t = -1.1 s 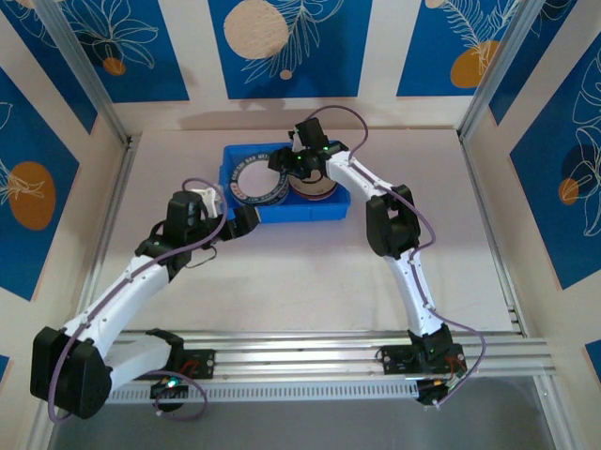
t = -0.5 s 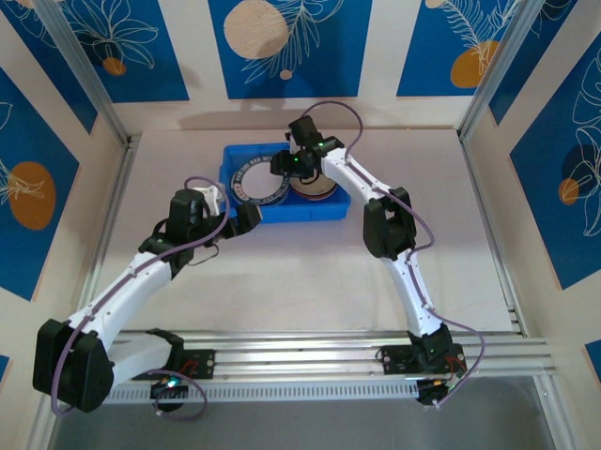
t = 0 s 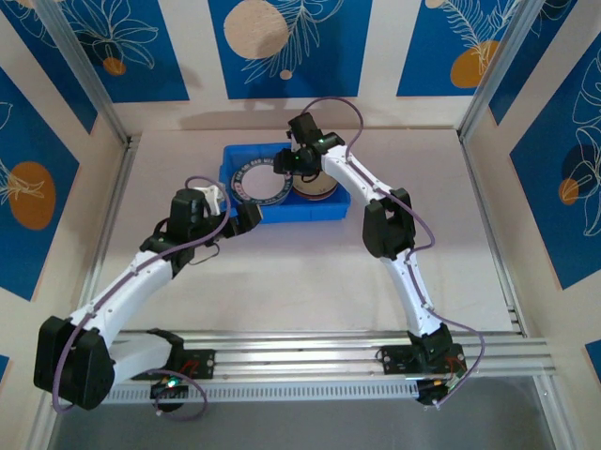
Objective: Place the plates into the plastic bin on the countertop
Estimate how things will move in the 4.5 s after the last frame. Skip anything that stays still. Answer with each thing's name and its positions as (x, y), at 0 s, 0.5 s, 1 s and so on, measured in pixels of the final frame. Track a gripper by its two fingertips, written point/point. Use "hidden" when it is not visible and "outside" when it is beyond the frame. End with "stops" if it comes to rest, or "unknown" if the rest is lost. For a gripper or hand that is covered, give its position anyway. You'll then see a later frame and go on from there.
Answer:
robot's left gripper: (234, 221)/(258, 212) (235, 220)/(259, 211) (236, 221)/(259, 213) (235, 219)/(260, 211) (214, 198)/(244, 195) (183, 212)/(218, 213) (163, 226)/(196, 222) (174, 212)/(205, 212) stops
robot's right gripper: (279, 169)/(295, 170) (272, 173)/(281, 173) (267, 182)/(276, 183) (273, 162)/(281, 164) (320, 190)/(350, 188) (363, 220)/(398, 217) (368, 220)/(402, 218) (392, 221)/(425, 225) (381, 212)/(411, 212) (380, 211)/(409, 211)

